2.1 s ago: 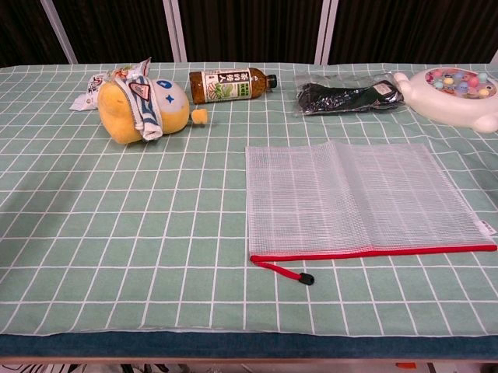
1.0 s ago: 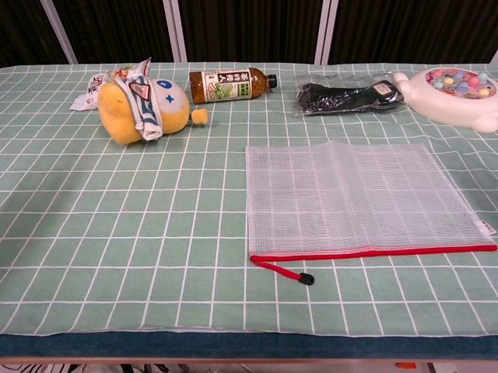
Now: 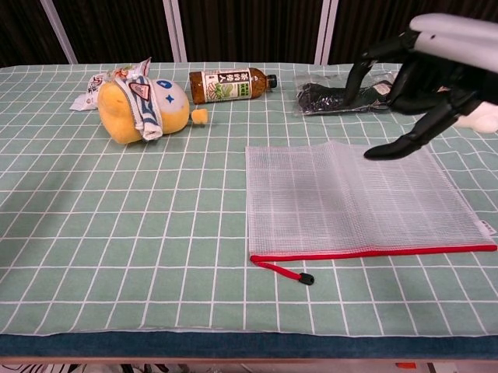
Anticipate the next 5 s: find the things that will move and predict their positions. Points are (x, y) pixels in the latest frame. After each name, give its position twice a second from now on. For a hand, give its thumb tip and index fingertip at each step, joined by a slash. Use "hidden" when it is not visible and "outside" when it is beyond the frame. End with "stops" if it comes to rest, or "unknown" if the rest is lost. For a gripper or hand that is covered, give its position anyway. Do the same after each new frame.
right robot hand: (366, 155)/(346, 103) (307, 231)/(295, 195) (295, 269)/(288, 243) (299, 279)/(295, 258) (297, 283)/(296, 266) (294, 282)/(295, 269) (295, 277)/(295, 269) (295, 269)/(294, 262) (292, 235)/(290, 229) (283, 185)/(281, 180) (268, 162)/(266, 157)

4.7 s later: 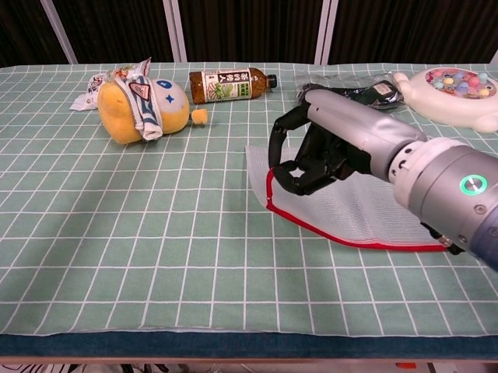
mesh pouch with red zipper: (360, 194) (356, 190) (352, 187) (353, 187) (354, 186) (355, 186) (355, 186) (355, 186) (357, 183) (359, 178) (357, 166)
left robot hand: outside (53, 93)/(65, 4) (145, 131)/(184, 87) (191, 153)/(220, 120) (222, 166)/(244, 141) (245, 176)/(265, 152) (259, 171)/(272, 153) (267, 162)/(273, 152) (271, 151)/(275, 143) (275, 136)/(277, 129) (271, 107)/(274, 98)
right robot hand: (275, 172)/(274, 166) (263, 155)/(261, 151) (251, 135)/(250, 130) (258, 132)/(255, 127) (261, 126)/(259, 120) (265, 118)/(264, 113) (272, 113)/(271, 108) (272, 113)/(272, 108) (282, 108)/(280, 103) (292, 101)/(290, 96) (303, 101)/(301, 96)

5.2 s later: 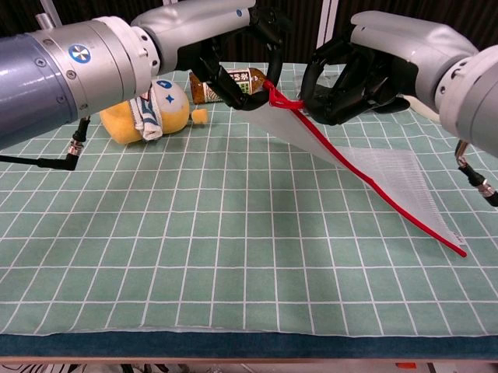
mesh pouch with red zipper: (354, 162) (332, 145) (302, 118) (284, 84) (283, 70) (282, 62) (283, 51) (284, 48) (290, 75) (311, 206) (308, 221)
left robot hand: (268, 96)/(271, 86) (275, 65)/(277, 54) (283, 37)/(285, 24) (279, 3)/(280, 0) outside outside outside outside outside outside (122, 28)/(132, 0)
right robot hand: (307, 105)/(304, 99) (310, 113)/(308, 107) (321, 108)/(319, 102) (350, 106)/(348, 100) (388, 96)/(386, 90) (429, 81)/(428, 75) (456, 67)/(456, 61) (477, 57)/(477, 51) (485, 57)/(487, 49) (484, 62)/(496, 48) (486, 81)/(496, 47)

